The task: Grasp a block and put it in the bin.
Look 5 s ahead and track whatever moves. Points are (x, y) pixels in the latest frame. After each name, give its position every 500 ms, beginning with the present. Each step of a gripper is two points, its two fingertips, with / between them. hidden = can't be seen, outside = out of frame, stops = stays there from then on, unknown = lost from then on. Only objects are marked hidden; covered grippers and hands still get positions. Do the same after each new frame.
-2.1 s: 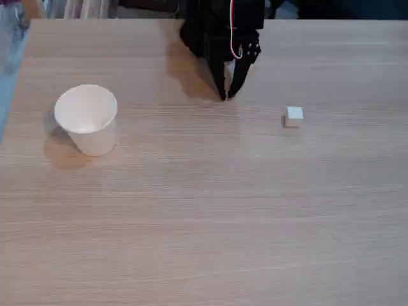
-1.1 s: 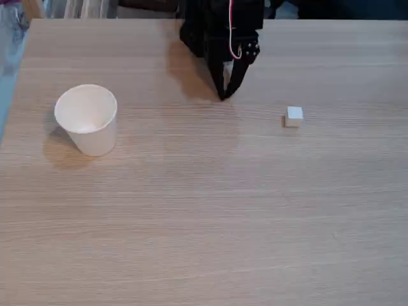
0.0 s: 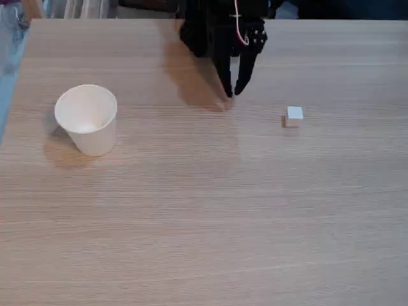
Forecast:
gripper: (232, 97)/(237, 97) (242, 77)/(250, 76) (264, 66)/(278, 64) (293, 72)/(309, 68) (292, 80)/(309, 75) (287, 86)/(304, 82) (285, 97)/(303, 93) (285, 103)/(309, 98) (287, 108)/(311, 103) (283, 115)/(307, 109) (280, 119)/(304, 113)

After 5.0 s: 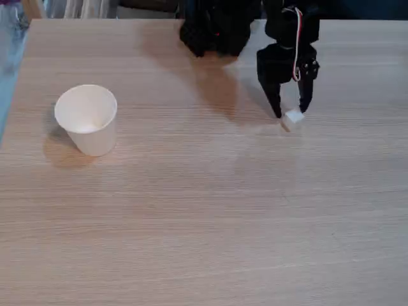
small white cube: (294, 119) (294, 119) (296, 120) (296, 121) (290, 122) (269, 119) (226, 106) (179, 94) (129, 85) (98, 78) (88, 83)
gripper: (280, 119)/(304, 113) (281, 119)/(305, 114) (283, 124)/(307, 119) (285, 125)/(300, 121) (284, 125)/(294, 123) (264, 124)/(275, 122) (220, 111)/(232, 112) (174, 98)/(186, 101) (122, 86)/(133, 92) (95, 80)/(104, 87) (85, 84)/(95, 91)

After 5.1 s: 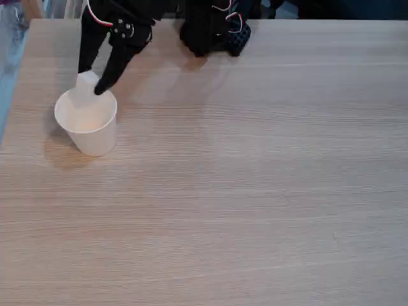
small white cube: (87, 84) (94, 123) (92, 130) stops
gripper: (85, 85)/(94, 93) (84, 89)/(111, 108) (84, 89)/(110, 108) (110, 98)/(110, 98) (194, 104)/(194, 104) (239, 98)/(239, 98) (230, 98)/(230, 98) (227, 99)/(227, 99) stops

